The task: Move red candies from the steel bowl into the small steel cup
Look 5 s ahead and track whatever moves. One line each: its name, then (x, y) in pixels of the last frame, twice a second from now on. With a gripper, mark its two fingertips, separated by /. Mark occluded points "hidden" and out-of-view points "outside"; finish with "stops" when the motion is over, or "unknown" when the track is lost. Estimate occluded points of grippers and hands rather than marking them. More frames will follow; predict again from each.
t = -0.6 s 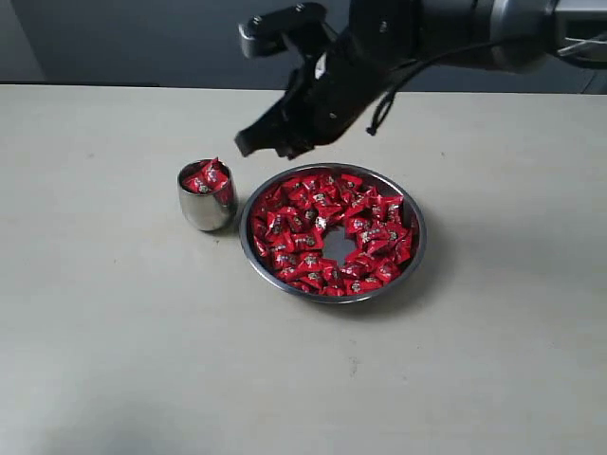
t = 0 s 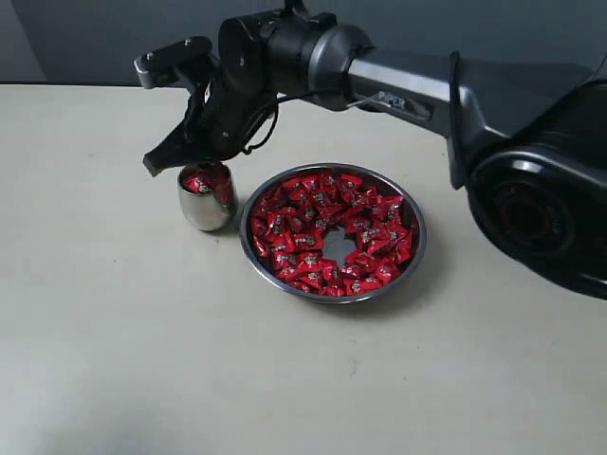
robot's right gripper: (185, 169)/(196, 164) (182, 186)/(205, 175) (174, 151)/(201, 138) (173, 141)/(201, 129) (197, 183)/(221, 169) (231, 94)/(232, 94) (383, 149)/(384, 149) (410, 156)/(410, 156) (476, 77)/(476, 76) outside outside

